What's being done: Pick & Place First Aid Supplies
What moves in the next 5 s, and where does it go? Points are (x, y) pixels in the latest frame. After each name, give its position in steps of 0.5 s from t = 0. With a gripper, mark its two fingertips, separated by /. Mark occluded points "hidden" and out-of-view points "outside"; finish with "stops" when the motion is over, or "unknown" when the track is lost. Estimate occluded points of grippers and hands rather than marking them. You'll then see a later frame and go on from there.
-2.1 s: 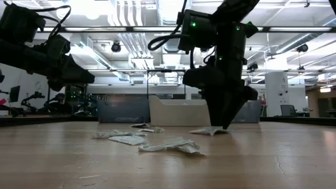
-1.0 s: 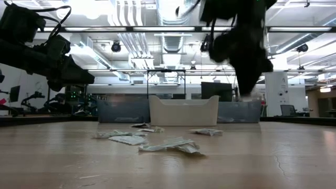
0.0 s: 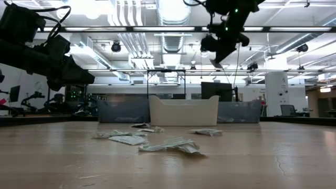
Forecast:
small flat bandage packet: (216, 64) (219, 84) (223, 104) (225, 117) (227, 120) stops
robot's right gripper: (217, 61)/(217, 61) (224, 84)/(224, 84) (225, 107)/(225, 107) (223, 105)/(223, 105) (227, 99)/(228, 98) (216, 49)/(218, 51) (214, 1)/(215, 7) (199, 40)/(204, 51) (196, 102)/(204, 104) (200, 113)/(206, 113) (207, 128)/(214, 127)

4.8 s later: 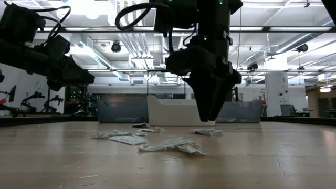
wrinkled white bandage packet: (206, 132) (211, 129) (230, 114) (209, 33) (224, 36) (229, 70) (226, 92) (227, 103) (230, 114) (232, 119) (232, 119)
robot's left gripper: (92, 83)/(93, 81) (92, 83)/(93, 81) (92, 83)/(93, 81) (92, 83)/(93, 81) (92, 83)/(93, 80) (92, 82)/(93, 80) (92, 82)/(93, 80) (91, 83)/(93, 81) (91, 83)/(93, 81) (91, 83)/(93, 81) (96, 71)/(97, 68)
robot's right gripper: (204, 120)/(211, 119) (215, 139)/(220, 137) (236, 119)/(236, 118) (197, 24)/(197, 24) (223, 39)/(223, 39) (235, 69)/(235, 69) (230, 90)/(230, 90) (230, 100)/(230, 100) (230, 101)/(231, 101) (204, 58)/(204, 59) (211, 8)/(212, 9)

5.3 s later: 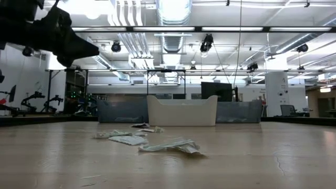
robot's left gripper: (100, 55)/(99, 53) (105, 53)/(105, 50) (113, 65)/(114, 64) (129, 75)/(129, 76) (139, 88)/(138, 90) (142, 99)/(143, 100) (141, 111)/(139, 114) (143, 112)/(141, 114) (137, 138)/(134, 141) (139, 107)/(139, 109) (139, 113)/(138, 114)
robot's right gripper: outside (259, 4)/(259, 6) outside/(267, 0) (268, 1)/(266, 3) (273, 1)/(272, 3) stops

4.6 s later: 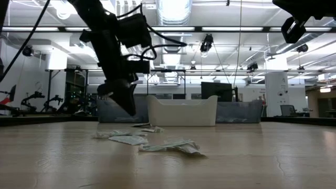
rectangular grey-white packet: (141, 125) (141, 125) (141, 125) (141, 125) (141, 125) (141, 125) (138, 123) (155, 79) (186, 18) (213, 3) hidden
robot's left gripper: (137, 110)/(137, 112) (141, 112)/(141, 113) (143, 112)/(142, 113) (137, 115)/(138, 115) (139, 114)/(137, 116) (138, 128)/(135, 131) (129, 142)/(128, 143) (125, 99)/(125, 99) (181, 17)/(181, 17) outside outside
robot's right gripper: outside/(273, 2) outside/(274, 2) outside/(274, 2) outside/(274, 1) outside/(274, 1) outside/(273, 1) outside/(274, 1) outside outside outside outside

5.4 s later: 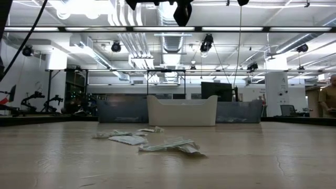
rectangular grey-white packet: hidden hidden hidden (217, 15) (228, 60) (231, 84) (234, 103) (236, 119) stops
robot's left gripper: outside outside outside (180, 33)/(182, 28) (147, 73)/(148, 72) (138, 66)/(139, 63) (122, 60)/(123, 55) (120, 63)/(121, 58) (119, 65)/(120, 60) (121, 61)/(121, 55) (124, 52)/(124, 47)
robot's right gripper: outside outside outside (213, 8)/(213, 8) (223, 58)/(223, 58) (226, 86)/(226, 86) (227, 96)/(228, 96) (224, 95)/(226, 95) (216, 70)/(218, 71) (226, 33)/(227, 35) (248, 19)/(248, 23)

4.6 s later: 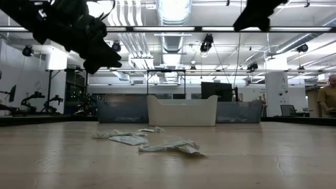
small crumpled white packet: (151, 130) (151, 130) (151, 130) (151, 130) (151, 130) (152, 130) (152, 129) (153, 129) (137, 91) (133, 73) (128, 90)
robot's left gripper: (121, 61)/(121, 55) (129, 53)/(128, 49) (153, 80)/(152, 79) (156, 90)/(153, 90) (155, 109)/(150, 111) (157, 127)/(152, 131) (153, 136)/(151, 137) (148, 144)/(148, 144) (137, 93)/(137, 93) (132, 51)/(132, 51) (129, 87)/(129, 87)
robot's right gripper: (232, 29)/(232, 31) (249, 18)/(249, 22) (260, 13)/(259, 16) (262, 23)/(260, 27) (276, 9)/(274, 13) (272, 14)/(271, 18) stops

